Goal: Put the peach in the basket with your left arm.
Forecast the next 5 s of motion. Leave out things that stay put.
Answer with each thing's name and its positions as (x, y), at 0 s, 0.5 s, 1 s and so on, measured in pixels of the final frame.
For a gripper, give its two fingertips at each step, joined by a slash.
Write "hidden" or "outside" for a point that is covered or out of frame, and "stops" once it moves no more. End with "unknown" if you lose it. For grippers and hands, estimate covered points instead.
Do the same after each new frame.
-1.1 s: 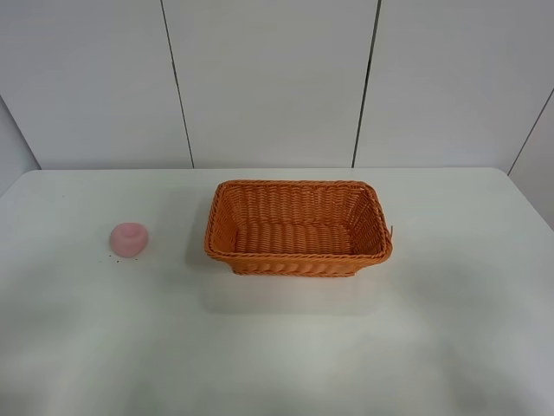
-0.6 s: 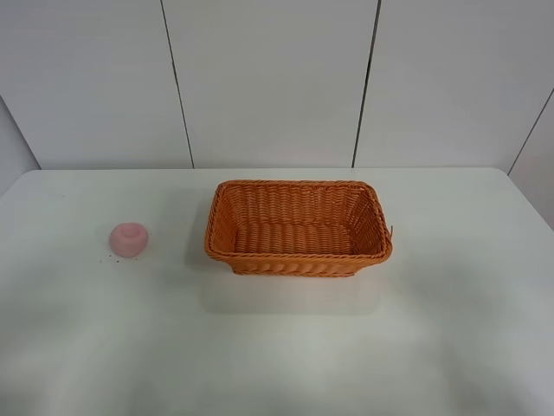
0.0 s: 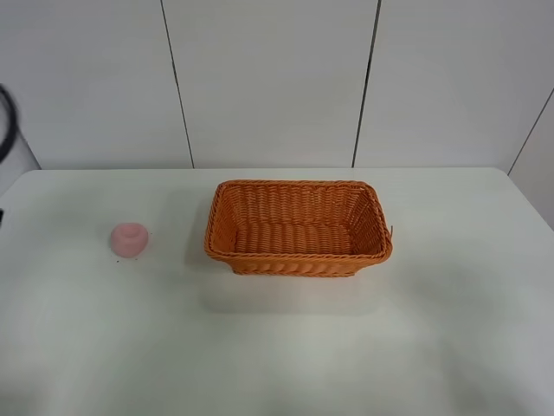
pink peach: (129, 239) (129, 239) (129, 239) (128, 237) (127, 236) (145, 211) (175, 168) (229, 181) (299, 231) (294, 241) (293, 244)
black robot gripper: outside (48, 201)/(101, 205) (101, 216)/(139, 218) (109, 223)/(135, 227) (116, 230)/(131, 235) (138, 208)/(147, 214) (168, 166)/(178, 173) (223, 178)/(233, 187) (294, 226)/(304, 237) (276, 207)/(308, 220) (238, 175)/(276, 184)

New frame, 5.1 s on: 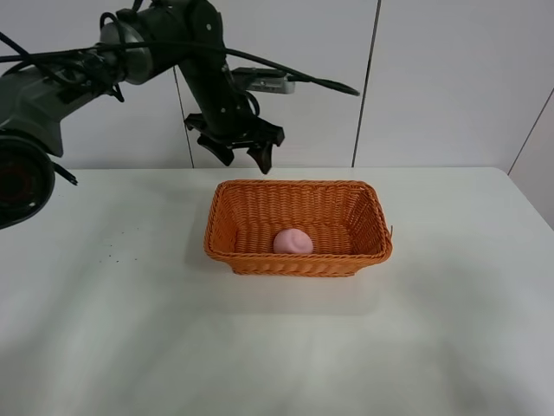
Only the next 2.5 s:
black robot gripper: (228, 166)/(265, 173) (172, 166)/(210, 169) (116, 167)/(155, 166) outside outside outside

